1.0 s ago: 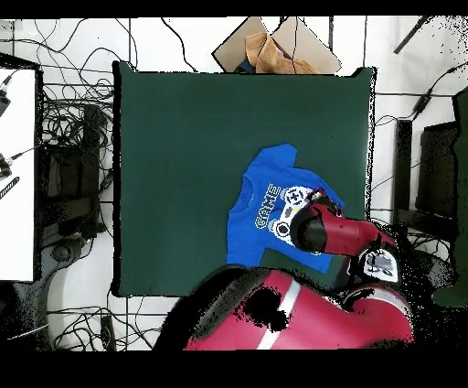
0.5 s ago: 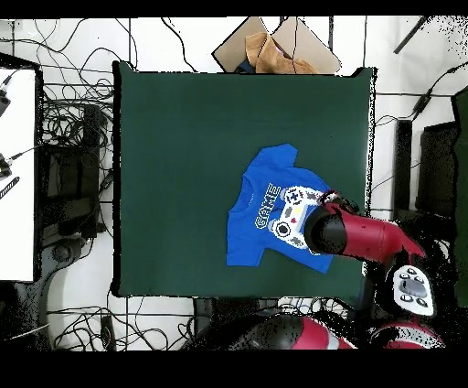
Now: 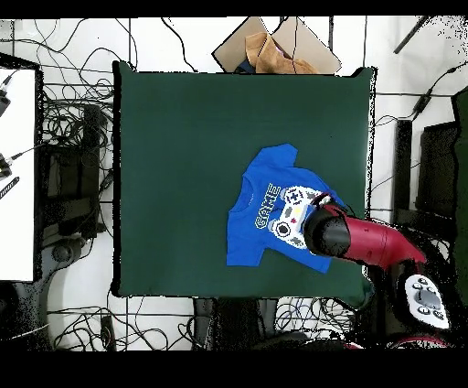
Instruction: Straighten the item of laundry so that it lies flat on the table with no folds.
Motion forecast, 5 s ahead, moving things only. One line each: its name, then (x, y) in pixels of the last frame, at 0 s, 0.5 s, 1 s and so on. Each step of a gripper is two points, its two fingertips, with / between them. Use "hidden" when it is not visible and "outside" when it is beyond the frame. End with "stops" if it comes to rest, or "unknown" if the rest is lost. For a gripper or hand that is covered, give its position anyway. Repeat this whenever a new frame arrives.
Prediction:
blue printed T-shirt: (282, 209) (282, 209) (282, 209) (282, 209) (282, 209) (282, 209) (282, 209) (282, 209) (281, 209) (276, 208) (271, 207)
gripper: (326, 202)/(334, 212) (299, 219)/(307, 229) (281, 222)/(288, 232) (260, 205)/(269, 213) (272, 209)/(281, 218) (284, 223)/(291, 232) (283, 222)/(291, 231) (283, 222)/(290, 231) (281, 220)/(287, 230) (263, 214)/(269, 224) (255, 212)/(261, 222)

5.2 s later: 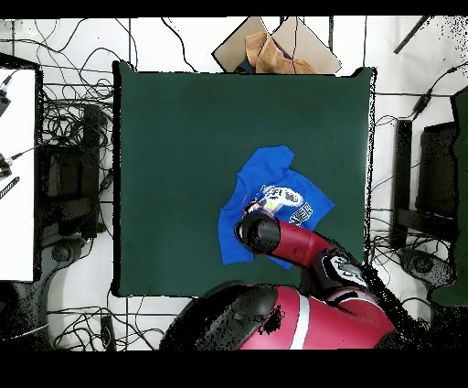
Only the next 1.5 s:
gripper: (254, 212)/(261, 222) (248, 215)/(254, 225) (256, 235)/(264, 244) (299, 254)/(306, 264)

